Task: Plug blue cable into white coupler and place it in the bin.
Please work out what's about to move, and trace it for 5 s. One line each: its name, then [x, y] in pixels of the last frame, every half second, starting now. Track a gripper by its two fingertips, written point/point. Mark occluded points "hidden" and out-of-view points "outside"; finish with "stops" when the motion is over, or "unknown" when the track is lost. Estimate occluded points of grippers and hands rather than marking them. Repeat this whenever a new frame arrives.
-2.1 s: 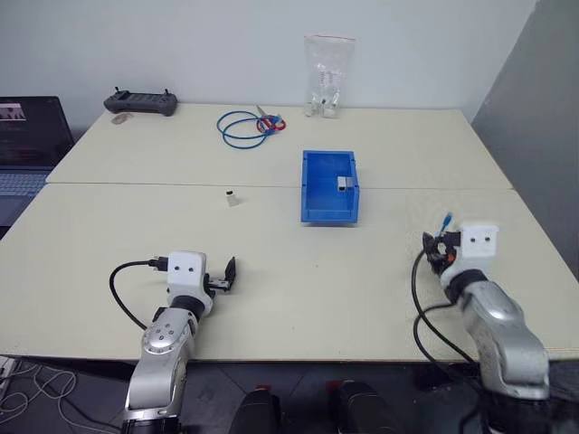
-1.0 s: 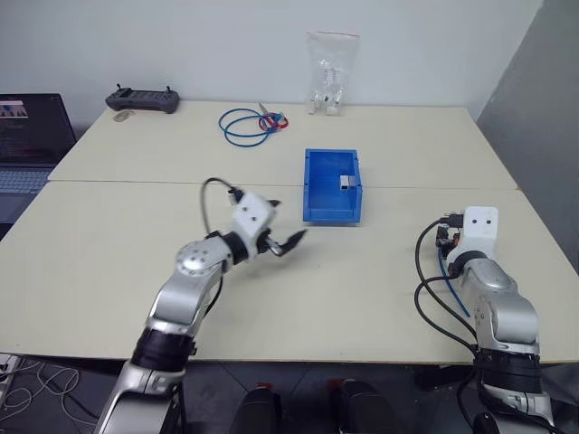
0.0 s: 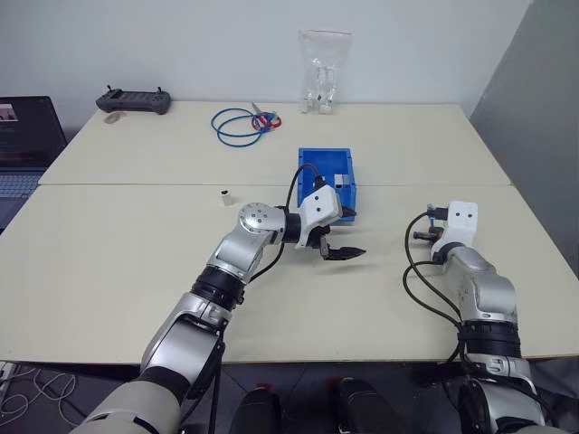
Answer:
short blue network cable: [438, 251] [375, 267] [331, 279] [327, 282] [325, 282] [341, 260] [362, 232] [365, 237] [364, 232] [362, 226] [380, 215]
left gripper: [356, 213]/[366, 251] [276, 260]/[294, 295] [234, 284]/[259, 316] [243, 275]/[259, 303] [266, 270]/[262, 297] [286, 262]/[285, 277] [310, 252]/[312, 259] [318, 262]/[319, 266] [312, 259]/[314, 266] [300, 256]/[305, 269] [220, 215]/[264, 219]
right gripper: [431, 223]/[436, 223] [352, 260]/[354, 257] [307, 285]/[311, 264] [330, 295]/[339, 265] [368, 304]/[383, 277] [350, 292]/[362, 272] [327, 278]/[336, 265] [318, 262]/[322, 258] [319, 259]/[320, 255] [318, 253]/[319, 250] [335, 239]/[337, 235]

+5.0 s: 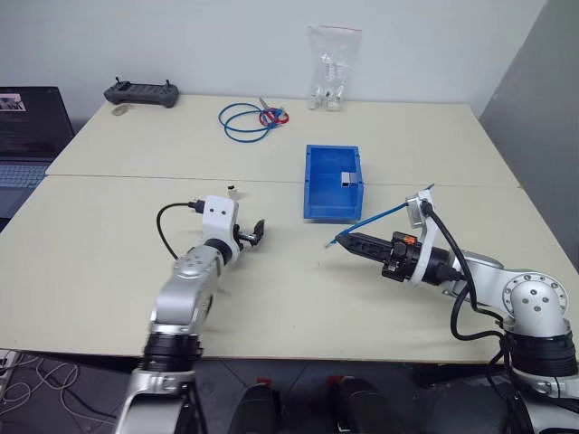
short blue network cable: [380, 215] [385, 212] [390, 210] [394, 210] [392, 210] [378, 214] [365, 217] [355, 218] [344, 219] [344, 206] [378, 127]
white coupler: [233, 193] hidden hidden hidden [263, 215] [287, 243] [310, 272] [319, 284] [319, 286] [320, 272] [325, 185]
left gripper: [220, 215]/[264, 219] [214, 201]/[252, 199] [217, 191]/[251, 189] [232, 197]/[244, 198] [261, 213]/[269, 219] [284, 240]/[291, 250] [308, 268]/[313, 280] [318, 279]/[321, 293] [318, 281]/[322, 295] [310, 273]/[317, 289] [278, 221]/[297, 246]
right gripper: [335, 239]/[337, 235] [339, 236]/[341, 232] [343, 235]/[345, 231] [346, 235]/[347, 232] [344, 239]/[346, 235] [334, 254]/[336, 250] [324, 270]/[327, 264] [320, 277]/[322, 272] [319, 281]/[321, 275] [320, 266]/[322, 260] [330, 175]/[332, 170]

